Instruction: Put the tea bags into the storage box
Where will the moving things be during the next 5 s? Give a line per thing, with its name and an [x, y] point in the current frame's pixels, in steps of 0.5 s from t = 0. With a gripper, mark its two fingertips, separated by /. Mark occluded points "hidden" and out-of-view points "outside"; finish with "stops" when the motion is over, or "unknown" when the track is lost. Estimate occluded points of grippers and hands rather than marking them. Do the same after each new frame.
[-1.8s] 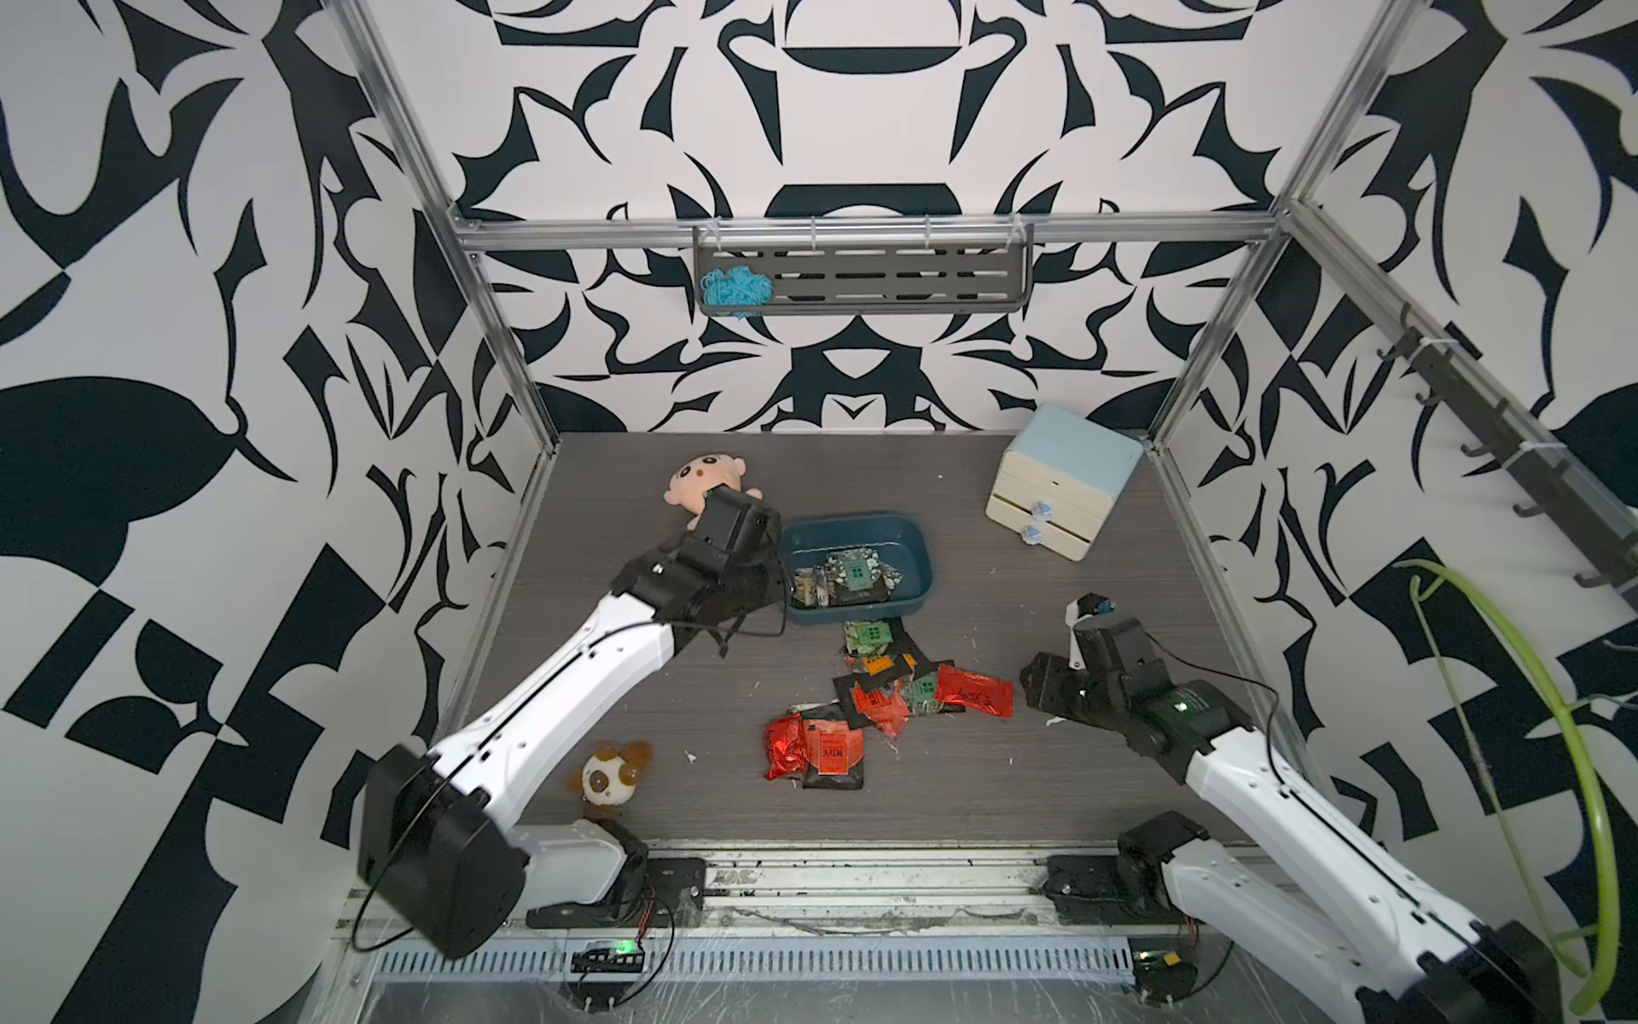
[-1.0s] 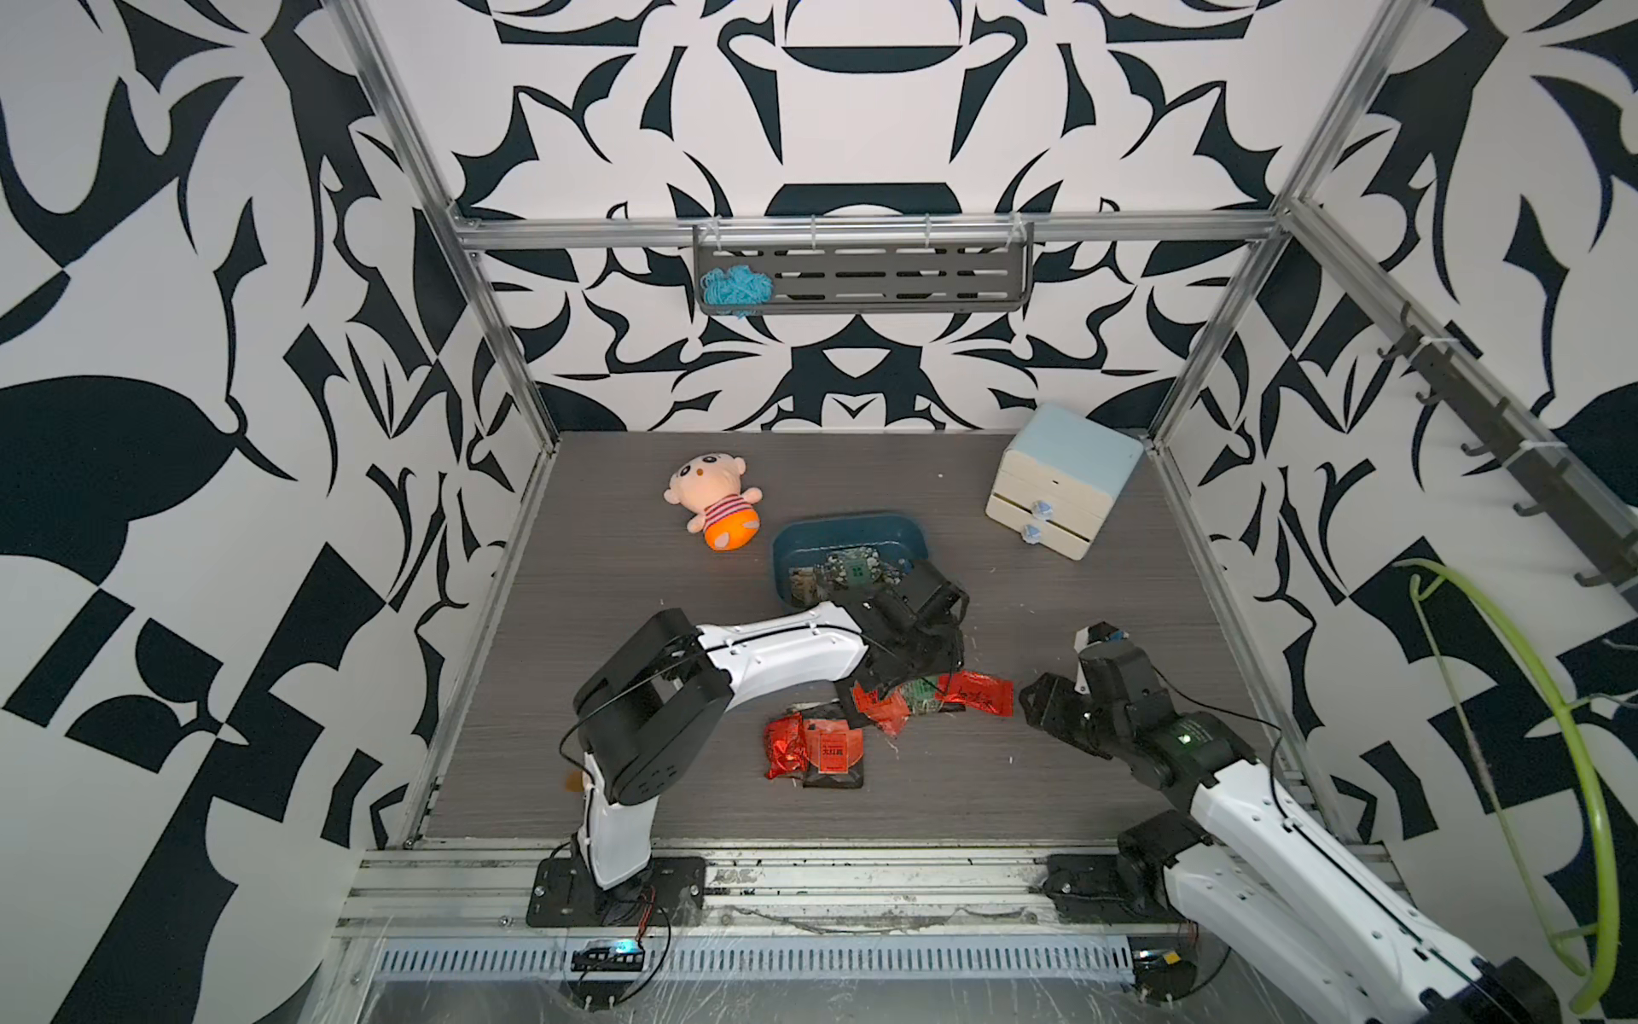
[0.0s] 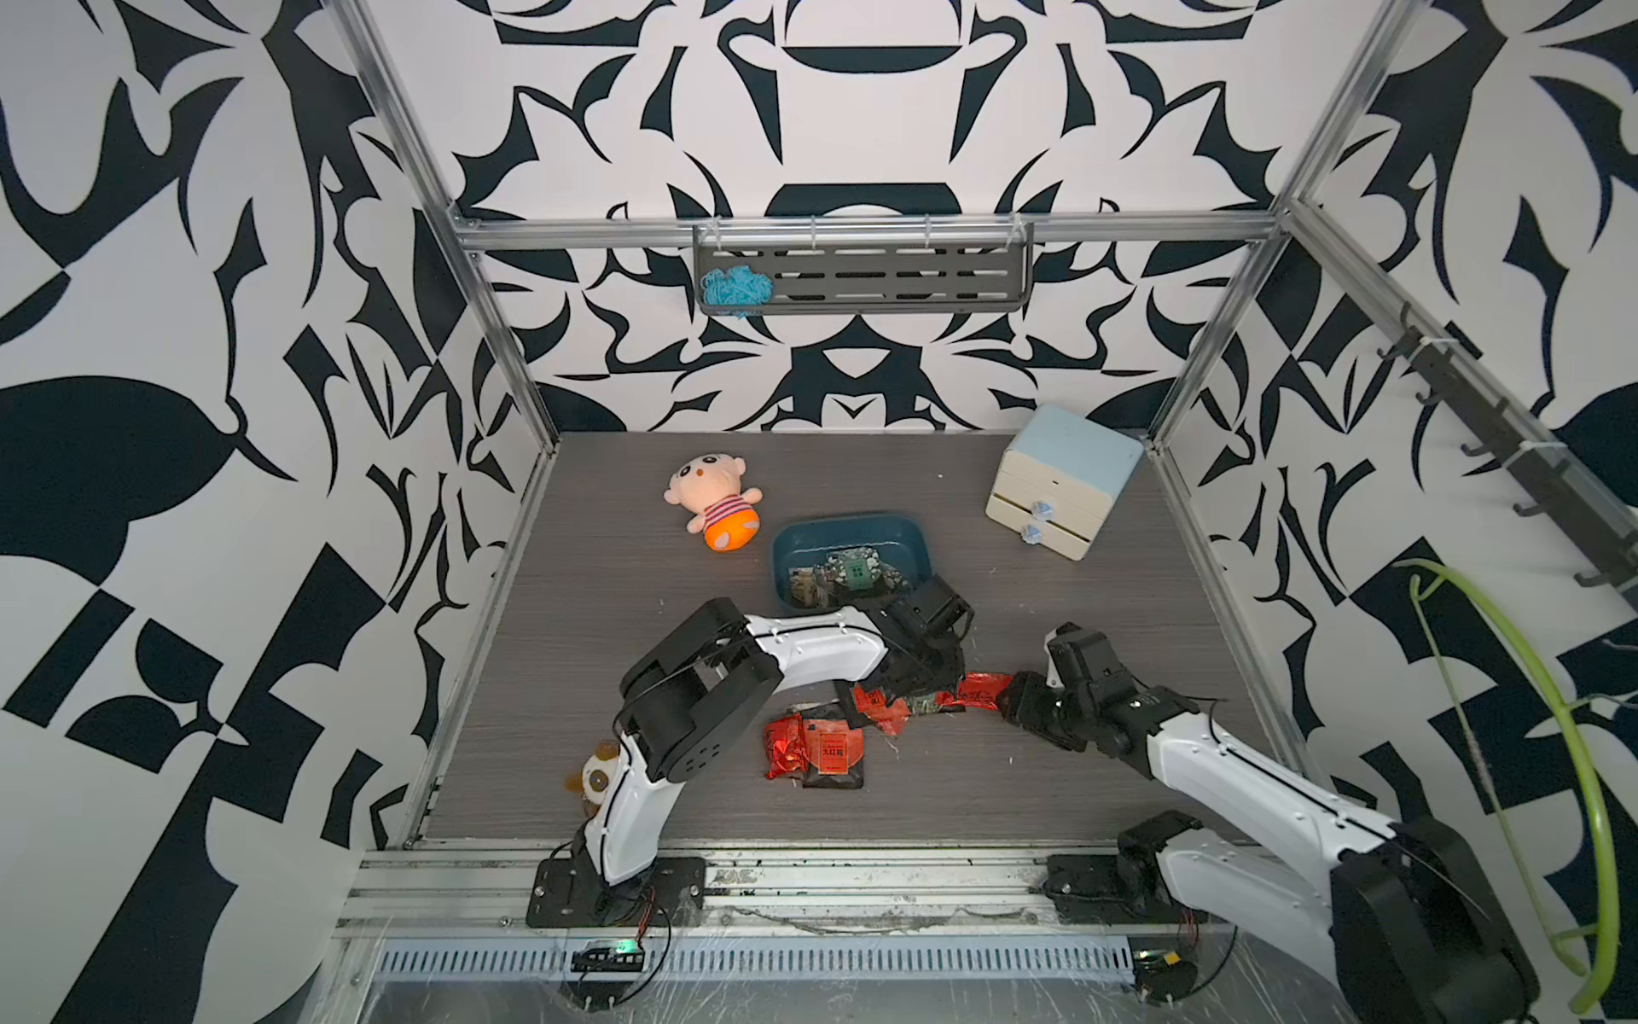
red tea bag: [975, 691] [974, 691] [985, 690] [980, 679] [917, 630] [854, 580] [821, 573] stops
left gripper: [952, 676]/[937, 696] [952, 675]/[936, 696] [948, 668]/[934, 692] [929, 665]/[918, 690] [852, 675]/[849, 699] [776, 685]/[780, 708] [743, 690]/[751, 713] [742, 690]/[750, 713] [745, 687]/[753, 710] [765, 681]/[772, 705] [814, 669]/[816, 696]
right gripper: [1001, 689]/[1003, 712] [992, 688]/[997, 701] [1007, 686]/[1011, 695] [1006, 673]/[1008, 680] [942, 619]/[944, 626] [878, 564]/[880, 572] [842, 550]/[844, 558] [825, 551]/[832, 563] [819, 542]/[829, 559] [874, 553]/[880, 575] [941, 611]/[947, 634]

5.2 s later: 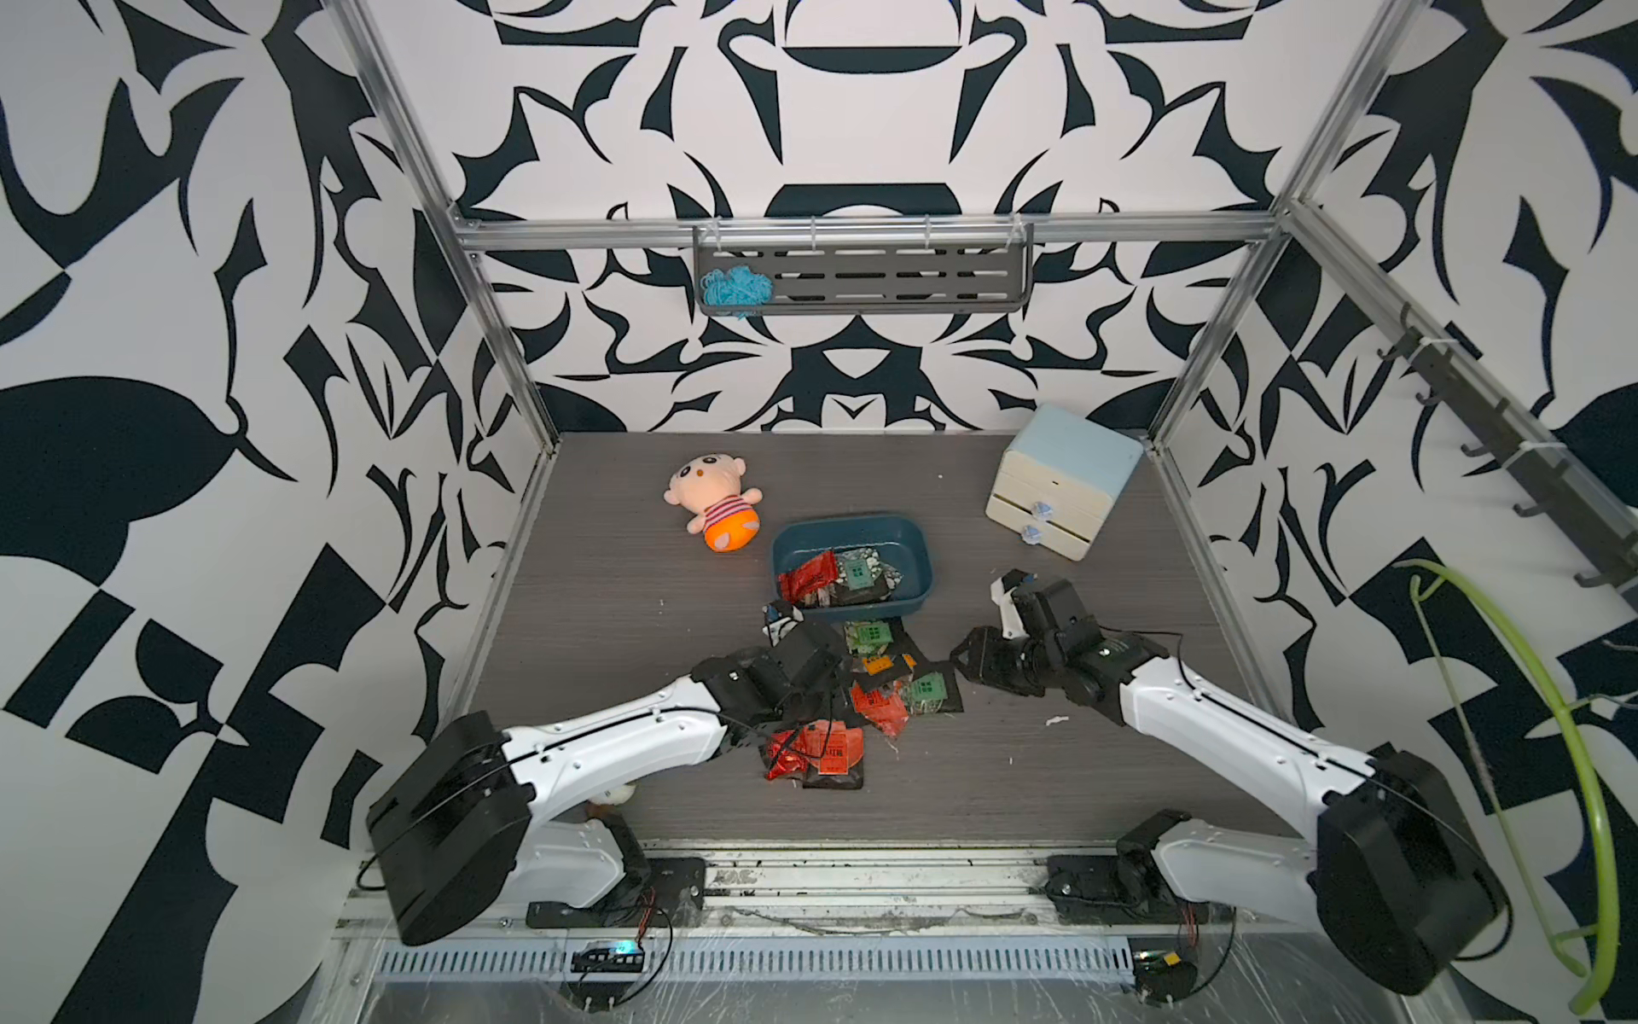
black tea bag with green label: [932, 689] [932, 689] [932, 689] [932, 689] [931, 689] [926, 689] [931, 693] [954, 680] [927, 586] [906, 557] [896, 574]
left gripper: [845, 663]/[845, 691] [898, 653]/[893, 684] [911, 668]/[904, 696] [916, 676]/[906, 701] [916, 678]/[906, 704] [916, 678]/[906, 704] [916, 673]/[907, 699] [900, 656]/[896, 684] [831, 671]/[831, 698] [791, 678]/[794, 704] [786, 678]/[789, 703]
right gripper: [952, 653]/[962, 673] [942, 663]/[955, 684] [944, 666]/[957, 684] [944, 668]/[957, 686] [933, 666]/[945, 684] [930, 670]/[939, 684] [941, 677]/[945, 685] [972, 665]/[975, 673] [946, 573]/[949, 581] [921, 541]/[925, 547] [903, 552]/[911, 559]

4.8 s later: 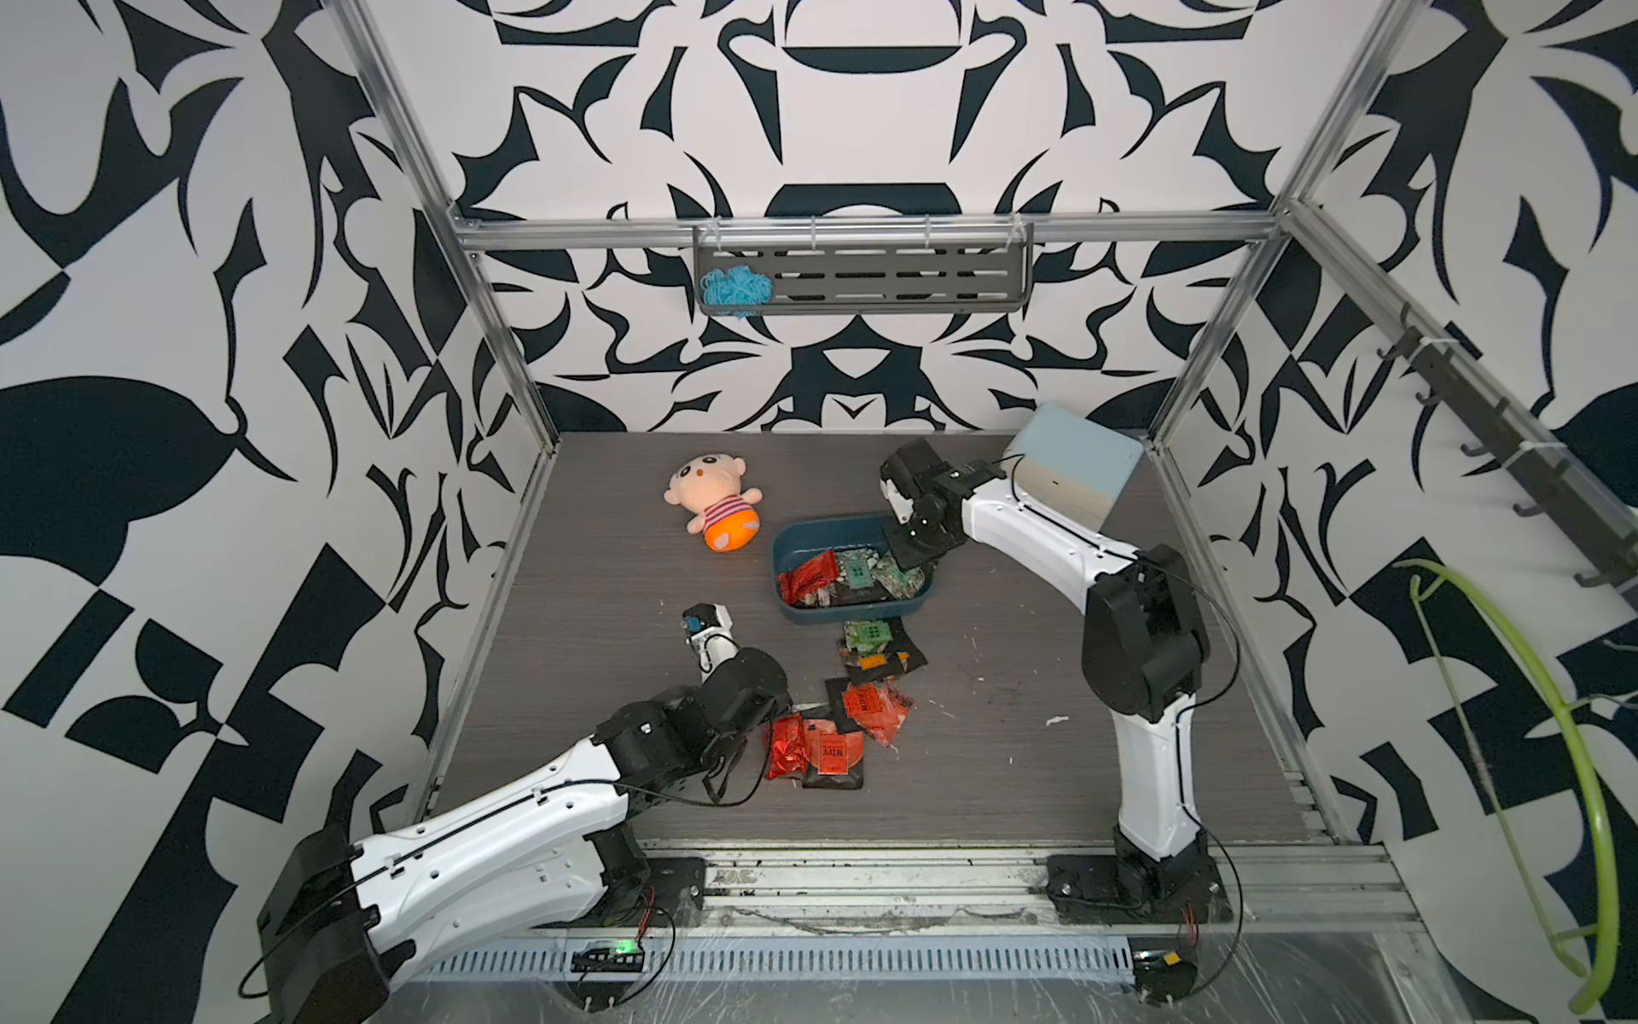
left gripper: [783, 678]/[786, 704] [791, 677]/[794, 702] [804, 671]/[806, 697] [816, 663]/[816, 691] [816, 664]/[816, 691] [818, 664]/[818, 689] [841, 653]/[839, 679] [854, 650]/[848, 675] stops
right gripper: [906, 553]/[911, 558] [900, 550]/[911, 560] [908, 545]/[921, 561] [909, 553]/[920, 570] [880, 569]/[893, 580] [880, 570]/[894, 585] [915, 619]/[922, 640] [911, 638]/[916, 659] stops

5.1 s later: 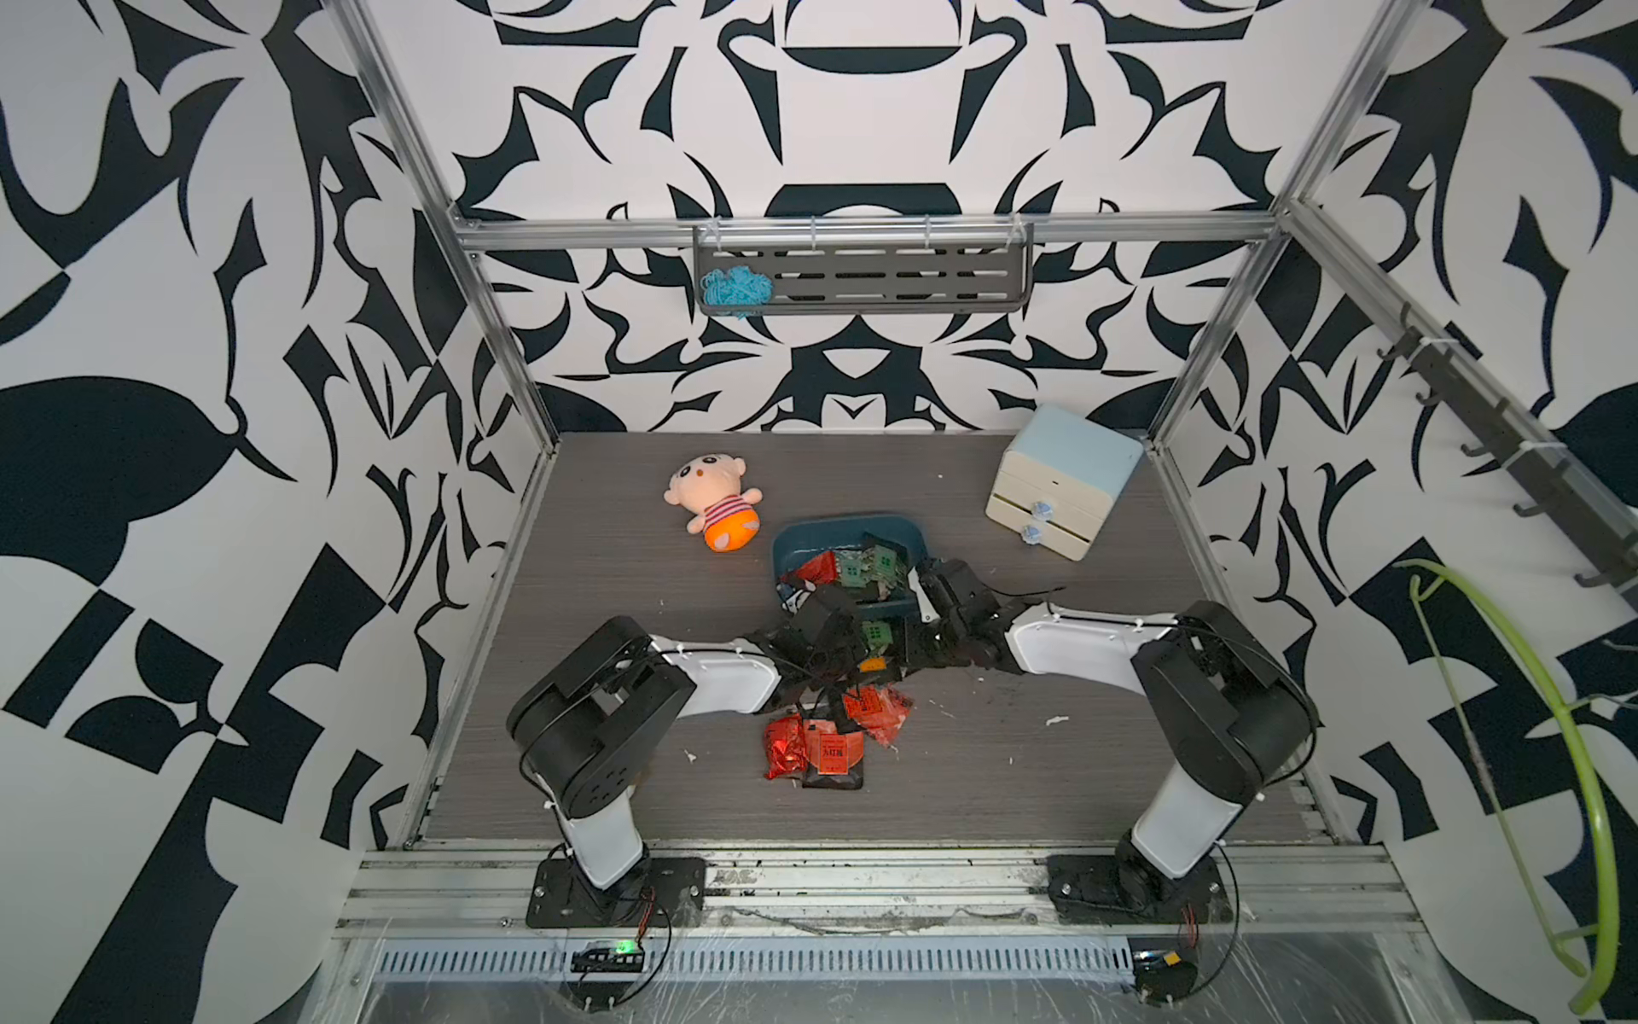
black tea bag with green label: [875, 637] [877, 640] [896, 654] [911, 646] [866, 569] stops
left gripper: [863, 648]/[857, 666] [865, 648]/[862, 659] [877, 656]/[877, 664] [895, 646]/[895, 653] [849, 569]/[849, 577] [855, 565]/[855, 575] [844, 562]/[843, 583] [815, 587]/[816, 612] [835, 635]/[833, 661] [854, 651]/[850, 677] [859, 655]/[852, 678]
right gripper: [904, 640]/[909, 663] [906, 640]/[911, 663] [926, 638]/[932, 663] [975, 639]/[984, 665] [971, 647]/[984, 673] [946, 660]/[962, 681] [943, 659]/[959, 681] [946, 649]/[961, 672] [931, 641]/[944, 664] [906, 642]/[919, 665] [896, 643]/[909, 666]

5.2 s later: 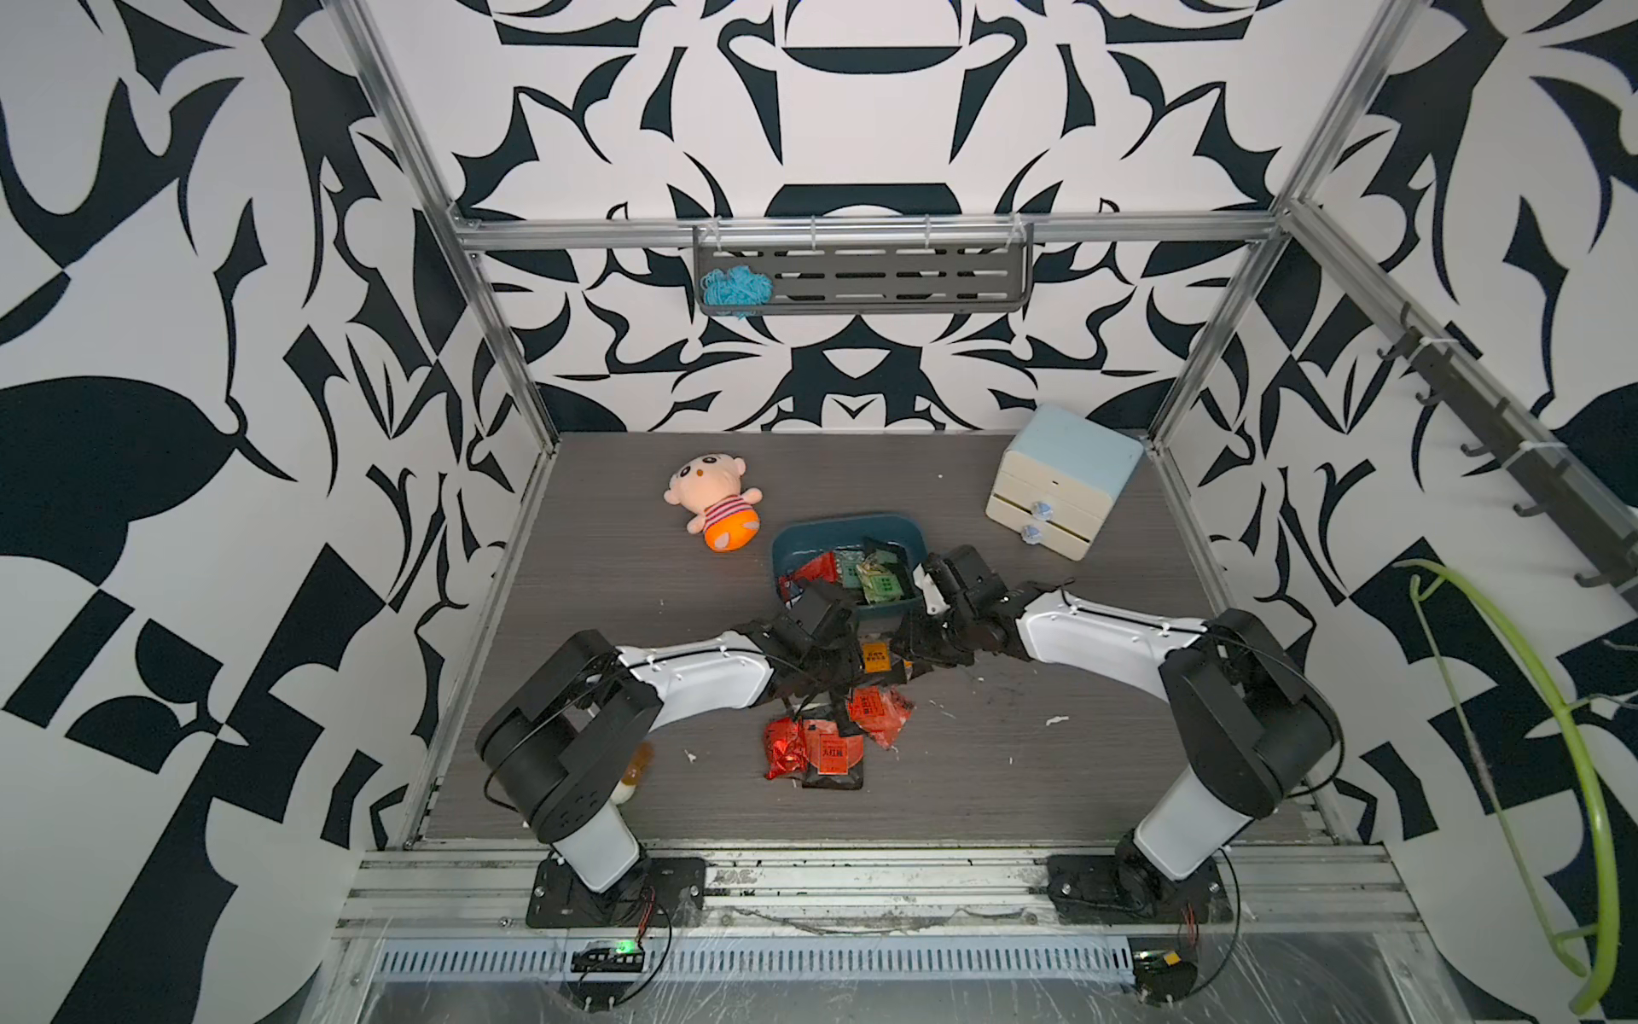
black tea bag with orange label: [878, 658] [878, 658] [875, 655] [893, 660] [911, 666] [911, 584] [902, 546] [884, 568] stops
left gripper: [860, 655]/[852, 678] [860, 655]/[852, 678] [860, 655]/[852, 678] [855, 650]/[849, 675] [850, 645]/[845, 671] [813, 650]/[811, 677] [783, 656]/[784, 683] [767, 664]/[769, 689] [791, 662]/[793, 687] [832, 653]/[830, 680] [864, 649]/[859, 676]
right gripper: [893, 643]/[906, 666] [893, 648]/[903, 665] [886, 650]/[893, 660] [907, 655]/[912, 664] [929, 660]/[932, 668] [931, 582]/[933, 590] [921, 542]/[924, 550] [904, 549]/[910, 562] [945, 562]/[955, 586] [955, 632]/[967, 655] [929, 649]/[942, 668]

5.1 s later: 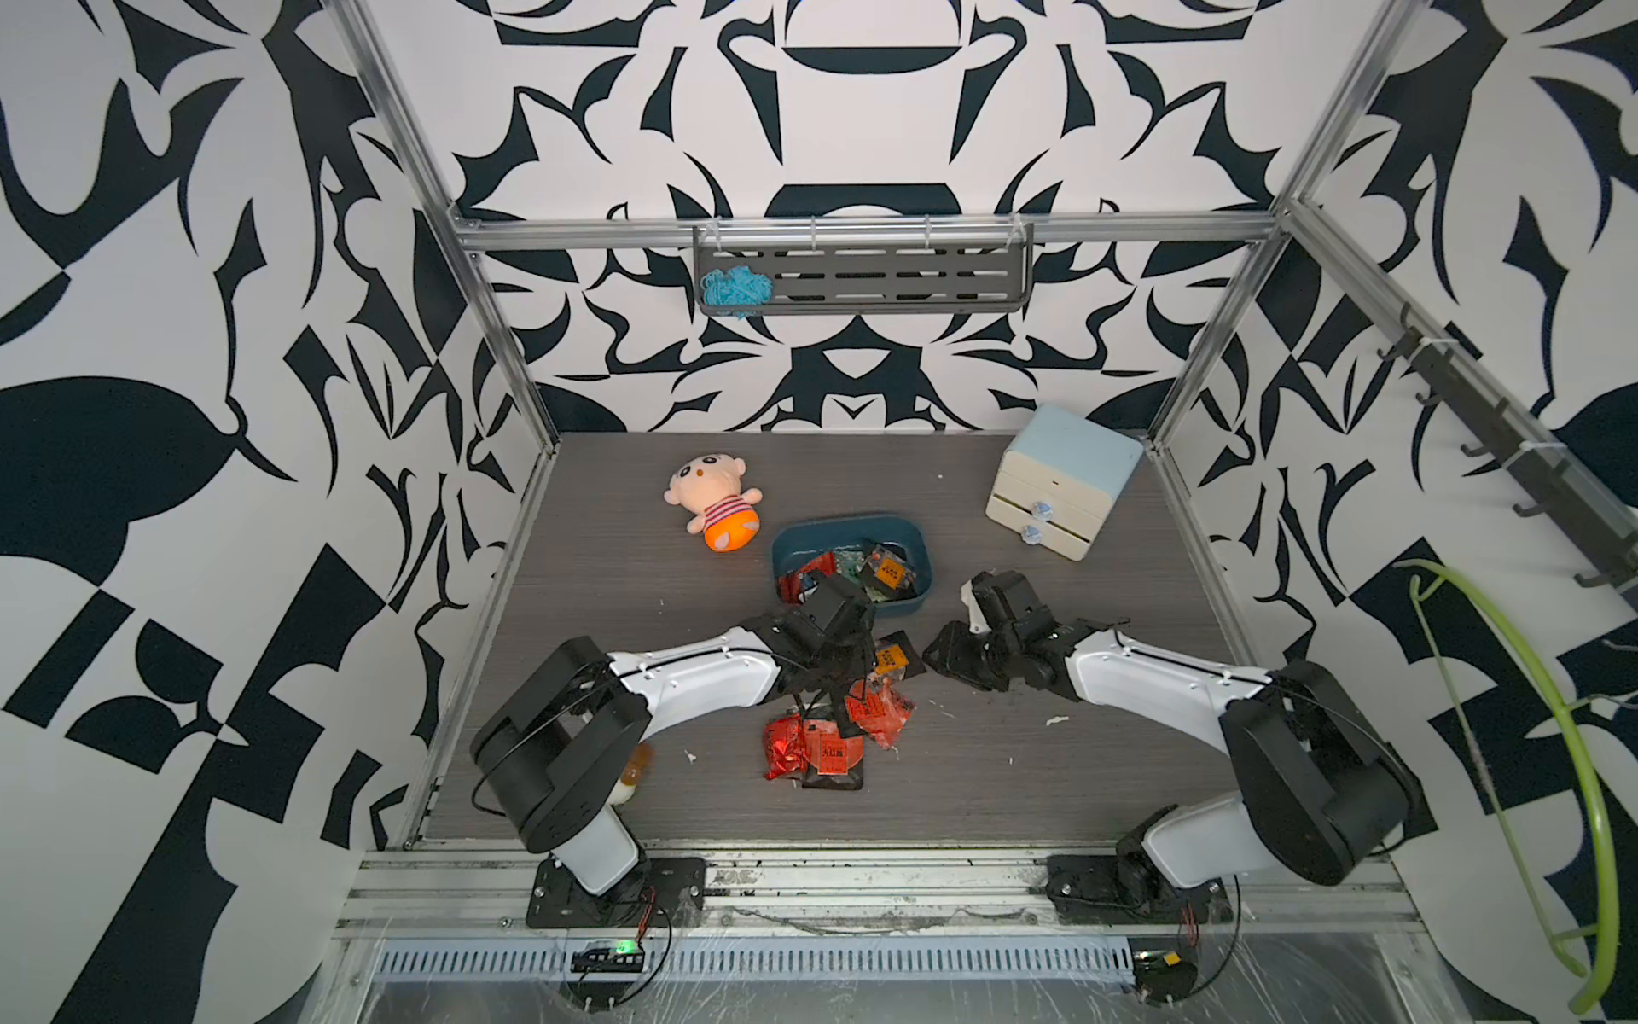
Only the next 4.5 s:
black tea bag with orange label: [886, 660] [886, 660] [886, 660] [892, 659] [930, 651] [981, 578] [932, 547] [883, 563] [875, 572] [875, 576]
left gripper: [870, 648]/[865, 676] [877, 652]/[871, 677] [882, 654]/[874, 680] [883, 654]/[875, 680] [877, 649]/[871, 676] [846, 651]/[844, 679] [802, 662]/[803, 690] [787, 667]/[790, 695] [810, 663]/[810, 692] [847, 674]/[845, 705]
right gripper: [924, 653]/[937, 671] [912, 653]/[924, 671] [906, 654]/[915, 669] [911, 655]/[916, 666] [948, 652]/[951, 660] [998, 591]/[1001, 599] [955, 550]/[957, 558] [906, 549]/[911, 561] [930, 549]/[939, 570] [958, 615]/[973, 640]

